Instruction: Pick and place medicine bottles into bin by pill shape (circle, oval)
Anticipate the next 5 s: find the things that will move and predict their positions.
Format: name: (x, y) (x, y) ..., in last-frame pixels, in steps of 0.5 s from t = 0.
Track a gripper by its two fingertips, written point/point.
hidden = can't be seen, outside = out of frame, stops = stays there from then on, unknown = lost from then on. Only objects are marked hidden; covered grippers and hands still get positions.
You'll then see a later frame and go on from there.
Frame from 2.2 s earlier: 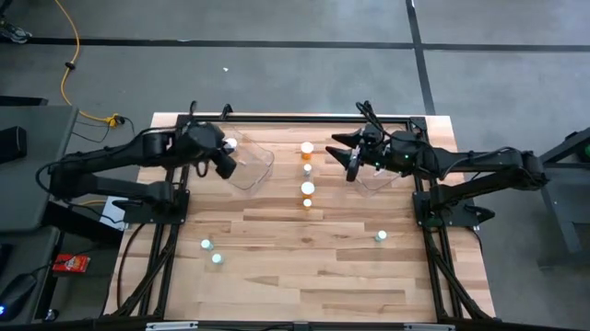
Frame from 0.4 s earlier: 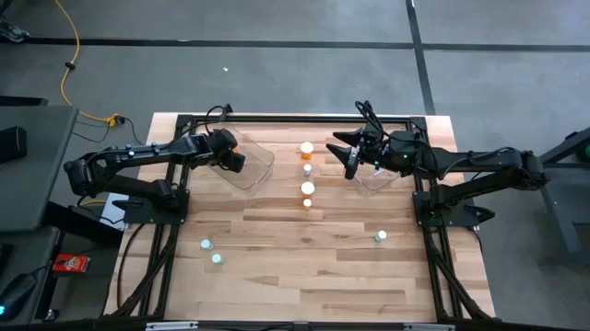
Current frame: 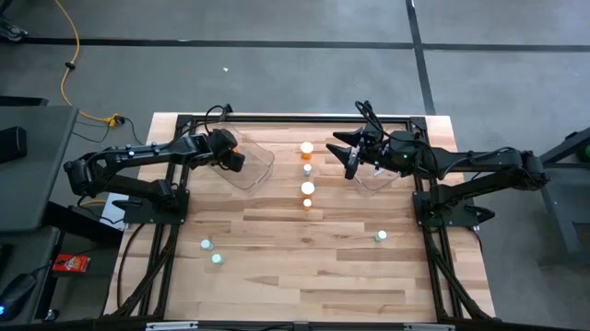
green pill bottle: (380, 236) (380, 236) (380, 236) (380, 236) (380, 236) (380, 236) (380, 236) hidden hidden hidden (330, 188)
robot's left gripper: (221, 152)/(229, 155) (231, 136)/(241, 140) (248, 130)/(248, 143) (259, 141)/(259, 155) stops
robot's right gripper: (327, 144)/(333, 134) (327, 144)/(333, 134) (326, 146)/(331, 136) (325, 148)/(330, 138) (325, 148)/(330, 139) (325, 156)/(330, 146) (363, 214)/(372, 204) (376, 235)/(387, 228) (376, 240)/(387, 233) (379, 237)/(383, 234) (343, 201)/(345, 196)

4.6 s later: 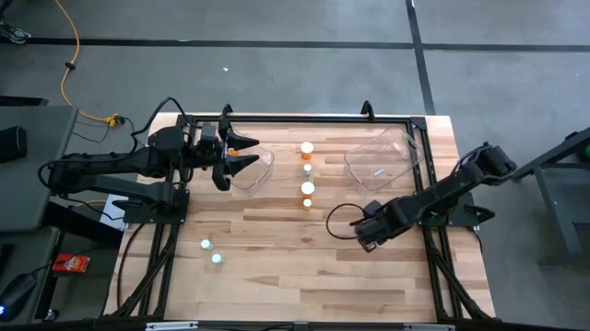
green pill bottle: hidden (330, 188) (309, 152) (308, 157) (311, 144) (333, 149) hidden hidden hidden hidden hidden
robot's right gripper: (378, 235)/(382, 233) (333, 189)/(335, 184) (314, 156)/(315, 150) (312, 164)/(312, 156) (316, 147)/(318, 139) (336, 151)/(340, 147) (389, 156)/(394, 153) (393, 164)/(398, 161) stops

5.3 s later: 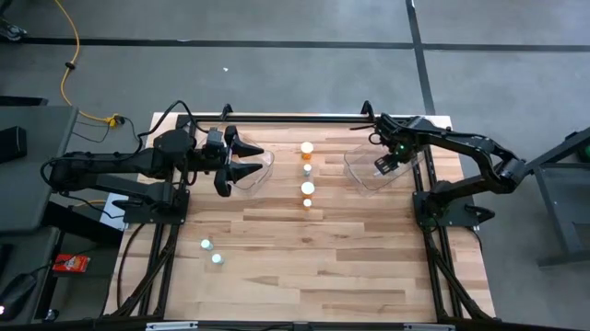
robot's left gripper: (264, 151)/(263, 165) (264, 151)/(263, 165) (264, 151)/(263, 164) (264, 151)/(263, 164) (264, 151)/(263, 164) (264, 149)/(263, 162) (281, 132)/(286, 143) (294, 133)/(303, 147) (302, 136)/(313, 150) stops
robot's right gripper: (391, 166)/(400, 161) (374, 143)/(381, 137) (351, 154)/(353, 144) (348, 164)/(349, 152) stops

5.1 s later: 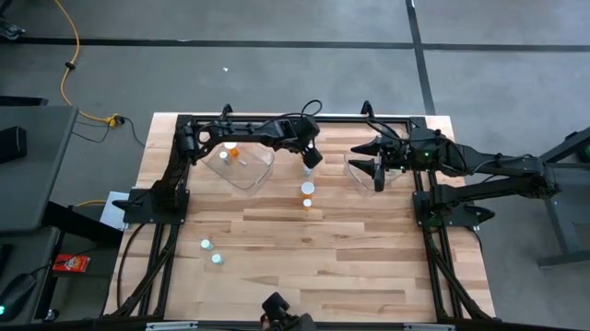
large orange pill bottle: hidden hidden hidden (287, 169) (287, 168) (276, 153) hidden hidden hidden hidden hidden
robot's left gripper: (304, 142)/(313, 152) (302, 140)/(307, 148) (308, 130)/(312, 141) (287, 159)/(288, 171) (285, 160)/(286, 171) (279, 152)/(281, 164) (238, 141)/(246, 148) (243, 151)/(251, 158) (246, 147)/(254, 153) (244, 144)/(253, 151) (245, 141)/(256, 150)
robot's right gripper: (348, 161)/(350, 150) (348, 161)/(350, 150) (338, 168)/(340, 158) (331, 176)/(331, 165) stops

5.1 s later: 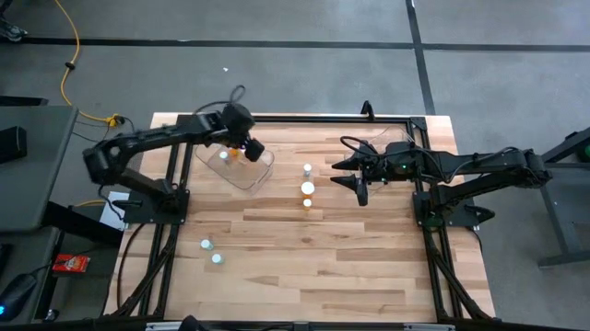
robot's left gripper: (246, 137)/(257, 145) (257, 127)/(263, 140) (266, 154)/(268, 167) stops
robot's right gripper: (331, 178)/(332, 167) (331, 178)/(332, 167) (330, 178)/(332, 167) (330, 178)/(332, 168) (325, 181)/(327, 171) (309, 202)/(311, 192) (306, 209)/(309, 198) stops

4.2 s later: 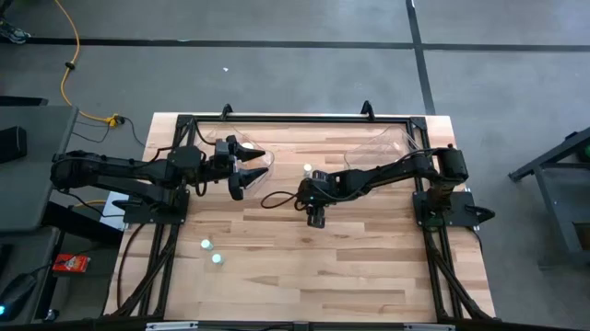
small orange pill bottle: hidden hidden hidden (324, 186) (324, 184) hidden hidden hidden hidden hidden (382, 165)
robot's left gripper: (266, 153)/(268, 168) (265, 152)/(268, 167) (265, 153)/(268, 168) (272, 162)/(273, 177) (284, 171)/(285, 187) (284, 171)/(285, 187) (284, 171)/(285, 187) (284, 170)/(285, 185) (283, 168)/(285, 184) (283, 168)/(285, 184) (269, 159)/(270, 174)
robot's right gripper: (305, 209)/(306, 198) (305, 208)/(306, 201) (309, 203)/(310, 197) (326, 187)/(327, 181) (325, 185)/(326, 178) (337, 167)/(340, 161) (378, 162)/(381, 157) (379, 165)/(384, 163) (378, 165)/(384, 162) (372, 160)/(382, 155) (348, 150)/(353, 141)

